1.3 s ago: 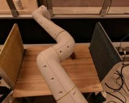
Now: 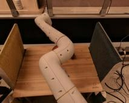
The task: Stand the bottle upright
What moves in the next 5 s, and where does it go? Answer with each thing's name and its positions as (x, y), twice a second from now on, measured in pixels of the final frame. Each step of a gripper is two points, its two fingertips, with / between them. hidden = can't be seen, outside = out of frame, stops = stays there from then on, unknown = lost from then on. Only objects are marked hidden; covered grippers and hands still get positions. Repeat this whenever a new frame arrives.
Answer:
clear plastic bottle with orange cap: (51, 37) (51, 37) (51, 37) (50, 37) (48, 38) (46, 38) (47, 40) (47, 42) (48, 44) (46, 45) (43, 44)
robot's right gripper: (56, 42)/(56, 42) (56, 42)/(56, 42) (56, 42)/(56, 42) (55, 42)/(56, 42) (44, 41)/(44, 40) (40, 36)/(40, 36) (39, 36)/(39, 35) (39, 37)/(40, 37) (42, 39)/(42, 39) (36, 43)/(37, 43) (35, 43)/(35, 42)

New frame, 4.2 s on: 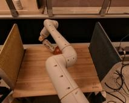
clear plastic bottle with orange cap: (48, 45) (45, 44) (42, 44) (42, 40) (45, 38) (47, 37) (49, 37) (50, 39) (47, 43) (47, 48) (47, 50)
robot's right gripper: (40, 41)/(40, 40) (36, 44)/(36, 44) (34, 41)/(34, 41) (35, 37)/(35, 36) (38, 35)/(38, 34) (39, 33)/(40, 33) (42, 30)/(42, 30) (43, 35)/(43, 35) (40, 38)/(40, 37) (40, 41)/(41, 41) (40, 44)/(40, 44)

